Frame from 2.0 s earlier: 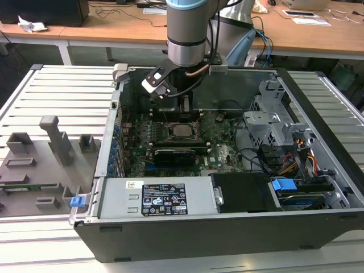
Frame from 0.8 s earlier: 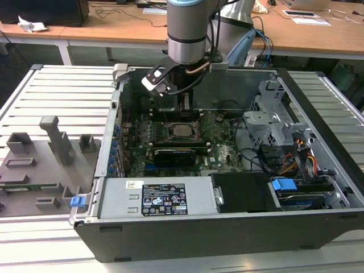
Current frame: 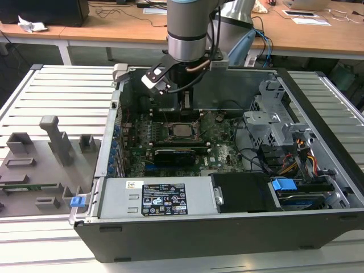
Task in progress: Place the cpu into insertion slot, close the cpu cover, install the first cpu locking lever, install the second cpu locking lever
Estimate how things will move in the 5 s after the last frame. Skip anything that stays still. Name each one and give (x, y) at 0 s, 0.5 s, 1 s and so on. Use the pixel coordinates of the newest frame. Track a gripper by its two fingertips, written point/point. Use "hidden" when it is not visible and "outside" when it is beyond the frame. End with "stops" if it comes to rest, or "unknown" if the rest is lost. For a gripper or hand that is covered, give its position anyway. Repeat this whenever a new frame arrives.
gripper: (184, 121)/(184, 120) (184, 120)/(184, 119) (184, 119)/(184, 119) (184, 120)/(184, 120) (185, 120)/(185, 119) (185, 115)/(185, 115) (188, 115)/(188, 115) (192, 115)/(192, 115) (195, 115)/(195, 115) (206, 115)/(206, 115) (210, 115)/(210, 115)

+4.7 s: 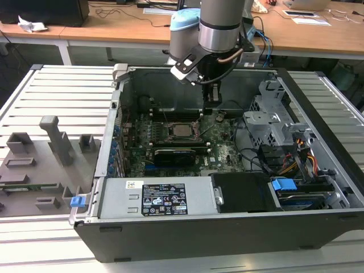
metal CPU socket cover: (204, 124) (204, 124) (204, 124) (204, 124) (204, 124) (204, 124) (203, 124) (202, 123) (199, 122) stops
gripper: (207, 115)/(207, 115) (212, 115)/(212, 115) (217, 116)/(217, 115) (220, 117)/(220, 117) (220, 119)/(220, 119) (218, 120)/(218, 120) (216, 120)/(216, 120) (215, 120)/(215, 119) (211, 120)/(211, 119) stops

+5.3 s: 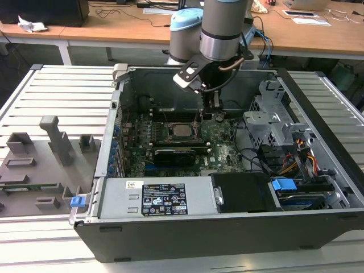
metal CPU socket cover: (197, 121) (196, 121) (195, 121) (190, 125) (183, 130) stops
gripper: (207, 120)/(207, 120) (206, 120)/(206, 120) (205, 120)/(205, 120) (204, 120)/(204, 120) (202, 120)/(202, 120) (201, 120)/(201, 120) (200, 120)/(200, 120) (199, 120)/(199, 120) (197, 120)/(197, 120) (196, 121)/(196, 120) (194, 122)/(194, 122)

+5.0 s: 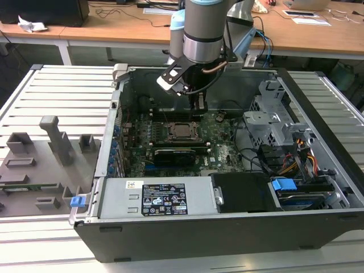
gripper: (194, 122)/(194, 122) (192, 123)/(192, 123) (188, 124)/(188, 124) (186, 124)/(186, 124) (184, 125)/(184, 125) (184, 125)/(184, 125) (184, 124)/(184, 124) (184, 123)/(184, 122) (184, 117)/(184, 117) stops

